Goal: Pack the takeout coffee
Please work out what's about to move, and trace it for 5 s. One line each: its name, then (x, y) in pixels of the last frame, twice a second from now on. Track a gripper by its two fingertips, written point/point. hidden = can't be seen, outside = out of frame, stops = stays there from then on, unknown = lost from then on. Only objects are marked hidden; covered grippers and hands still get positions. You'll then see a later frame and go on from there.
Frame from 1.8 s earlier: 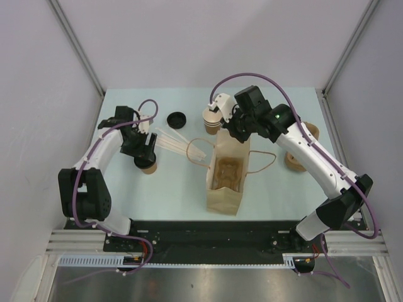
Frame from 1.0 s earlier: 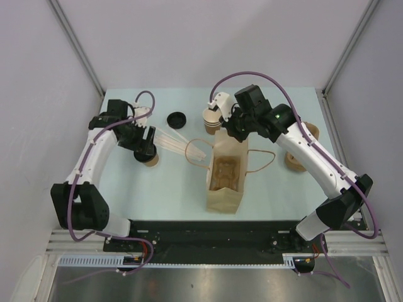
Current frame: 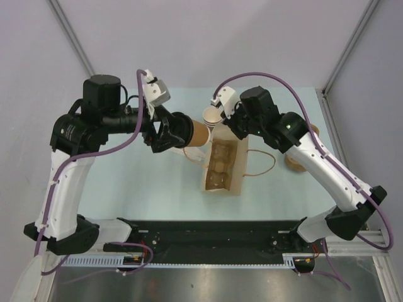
brown coffee cup with black lid: (190, 131) (207, 151) hidden hidden hidden hidden hidden hidden hidden hidden hidden
brown paper bag with handles: (225, 161) (220, 159) (218, 159) (219, 160) (228, 169) (228, 169) (226, 167) (212, 162) (211, 171) (208, 172) (208, 173)
brown pulp cup carrier: (220, 166) (218, 165) hidden hidden hidden hidden hidden (214, 169) stops
robot's left gripper: (176, 120)/(184, 141) (194, 135)/(198, 160) (210, 140)/(216, 163) (214, 144)/(219, 165) (212, 139)/(215, 160) (215, 146)/(217, 167) (216, 145)/(218, 165) (208, 152)/(210, 172) (200, 154)/(202, 175) (195, 162)/(196, 182) (195, 161)/(197, 181)
robot's right gripper: (229, 125)/(229, 125) (229, 125)/(229, 125) (232, 124)/(232, 124) (238, 133)/(238, 133) (242, 150)/(249, 146) (239, 137)/(249, 124) (234, 137)/(234, 137) (236, 140)/(236, 140) (229, 146)/(229, 146) (225, 148)/(225, 148) (225, 150)/(225, 150)

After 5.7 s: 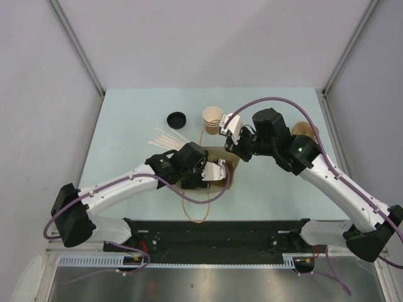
brown paper bag with handles: (208, 170) (206, 165) (211, 160) (211, 159) (212, 159) (213, 160) (214, 160) (215, 161) (215, 162) (213, 163) (211, 164)
robot's left gripper: (193, 160)/(195, 179) (194, 157)/(196, 175) (197, 154)/(199, 172) (198, 152)/(200, 169) (203, 145)/(206, 164) (205, 140)/(208, 159) (209, 144)/(213, 162) (213, 139)/(217, 157) (205, 142)/(210, 160) (203, 145)/(205, 166) (203, 152)/(203, 172)
robot's right gripper: (226, 148)/(226, 148) (227, 144)/(227, 144) (229, 137)/(229, 137) (230, 135)/(230, 135) (233, 133)/(233, 133) (234, 134)/(234, 134) (235, 136)/(235, 136) (236, 125)/(236, 125) (232, 137)/(232, 137) (232, 139)/(232, 139) (231, 143)/(231, 143)

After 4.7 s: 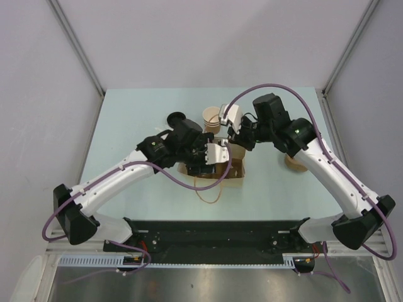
brown paper bag with handles: (212, 164) (211, 164) (213, 164) (212, 170) (211, 177) (210, 179) (210, 180) (211, 180) (213, 178) (214, 175) (214, 174)
brown pulp cup carrier: (217, 170) (217, 170) (217, 170) (216, 173) (214, 177) (214, 178) stops
robot's left gripper: (205, 147)/(206, 168) (201, 152)/(202, 172) (215, 154)/(216, 175) (220, 160)/(220, 180) (223, 164)/(223, 184) (221, 166)/(221, 186) (219, 167)/(219, 187) (219, 168)/(219, 188) (218, 167)/(219, 187) (220, 163)/(222, 183) (223, 158)/(225, 178)
robot's right gripper: (230, 141)/(230, 141) (231, 145)/(231, 145) (231, 145)/(231, 145) (230, 149)/(230, 149) (229, 159)/(229, 159) (231, 158)/(231, 158) (234, 164)/(236, 155) (233, 166)/(234, 158) (231, 156)/(231, 156) stops

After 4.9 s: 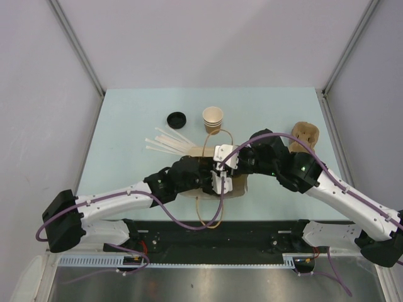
brown paper bag with handles: (214, 174) (215, 173) (215, 173) (215, 173) (217, 174) (220, 174) (221, 171) (221, 167) (222, 162) (223, 158) (224, 156)
robot's left gripper: (222, 159)/(224, 179) (225, 161)/(225, 180) (223, 159)/(223, 180) (221, 159)/(221, 180) (225, 161)/(224, 181) (228, 158)/(228, 178) (228, 159)/(228, 178) (231, 158)/(231, 177) (235, 158)/(234, 177) (238, 156)/(236, 174) (238, 155)/(236, 172)
robot's right gripper: (230, 158)/(230, 158) (229, 157)/(229, 157) (229, 157)/(229, 157) (226, 156)/(226, 156) (230, 158)/(230, 158) (230, 156)/(230, 156) (234, 156)/(234, 156) (235, 153)/(235, 153) (236, 146)/(236, 146) (238, 139)/(238, 139) (239, 138)/(239, 138)

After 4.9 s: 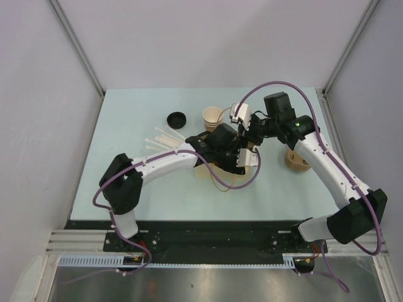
robot's left gripper: (238, 155)/(236, 173) (236, 154)/(235, 175) (236, 152)/(235, 174) (236, 151)/(236, 173) (234, 149)/(234, 171) (235, 134)/(237, 158) (233, 136)/(236, 159) (219, 122)/(224, 147) (221, 109)/(229, 135) (186, 84)/(202, 103) (158, 115)/(170, 127)
robot's right gripper: (239, 138)/(239, 138) (239, 136)/(239, 136) (239, 136)/(239, 136) (239, 136)/(239, 136) (239, 137)/(239, 137) (241, 138)/(241, 138) (240, 138)/(240, 138) (244, 138)/(244, 138) (243, 137)/(243, 137) (239, 134)/(242, 123) (234, 130)/(241, 110)

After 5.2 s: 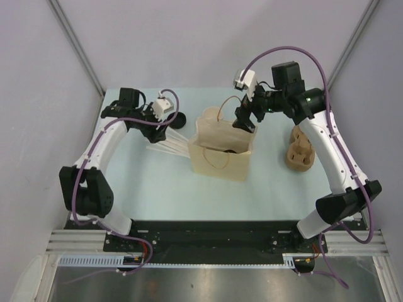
white wrapped straw: (171, 153) (171, 153) (171, 153) (170, 153) (169, 155) (164, 161) (162, 136) (173, 80) (213, 83) (222, 113) hidden
robot's left gripper: (158, 127)/(165, 138) (156, 146)/(156, 153) (157, 149)/(156, 154) (159, 147)/(158, 152) (161, 148)/(161, 151) (152, 159)/(152, 159) (137, 161)/(137, 161) (156, 98)/(156, 98) (199, 99)/(199, 99) (217, 120)/(217, 120) (212, 137)/(212, 137)
robot's right gripper: (233, 125)/(242, 103) (238, 111)/(252, 90) (242, 111)/(258, 92) (240, 112)/(257, 94) (240, 114)/(257, 96) (242, 113)/(258, 95) (241, 104)/(257, 87) (227, 71)/(242, 51) (216, 69)/(229, 49) (244, 81)/(261, 63) (250, 90)/(268, 78)

